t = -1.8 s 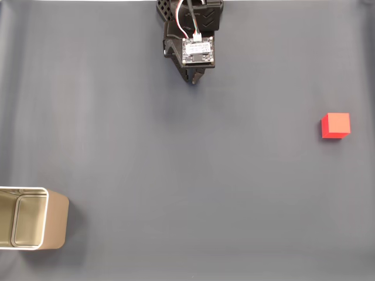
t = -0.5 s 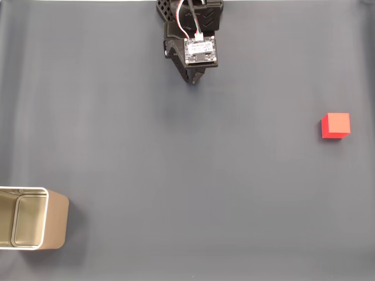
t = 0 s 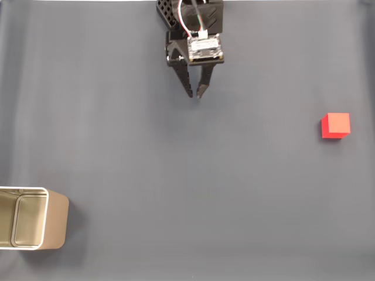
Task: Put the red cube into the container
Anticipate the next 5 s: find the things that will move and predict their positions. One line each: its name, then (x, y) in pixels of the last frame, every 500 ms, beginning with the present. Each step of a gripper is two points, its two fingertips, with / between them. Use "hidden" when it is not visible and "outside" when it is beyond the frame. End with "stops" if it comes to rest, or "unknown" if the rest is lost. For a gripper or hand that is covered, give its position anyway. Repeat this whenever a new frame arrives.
red cube: (336, 125) (336, 125) (336, 125) (336, 125) (336, 125) (336, 125) (336, 125) (336, 125) (336, 126) (308, 134) (246, 151)
gripper: (192, 95)/(192, 95) (229, 85)/(229, 85) (278, 89)/(279, 89) (320, 107)/(353, 103) (316, 113)/(358, 109) (317, 119)/(358, 117) (322, 121)/(364, 121) (323, 122)/(360, 122) (324, 124)/(339, 123) (309, 121)/(322, 119) (236, 147)/(252, 146)

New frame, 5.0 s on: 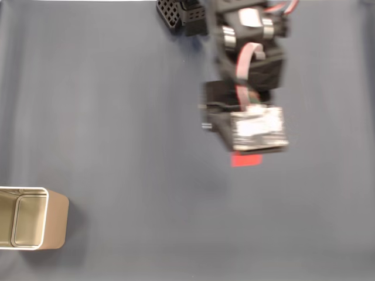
red cube: (246, 151) (132, 170) (45, 188) (21, 201) (9, 206) (13, 210) (29, 218) (39, 223) stops
gripper: (236, 147)/(252, 146) (126, 163)/(142, 168) (40, 179)/(55, 188) (3, 189)/(16, 199) outside/(7, 210) outside/(6, 212) outside/(8, 222) outside/(10, 227) outside (130, 175)/(130, 175) (191, 117)/(191, 117)

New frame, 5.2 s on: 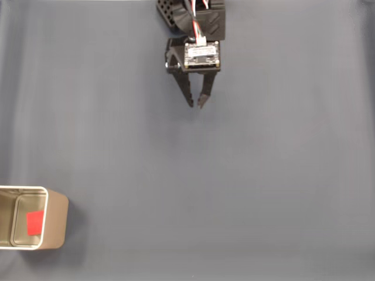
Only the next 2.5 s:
gripper: (193, 108)/(194, 108) (192, 91)/(192, 91) (188, 79)/(188, 79) (188, 74)/(188, 74) stops

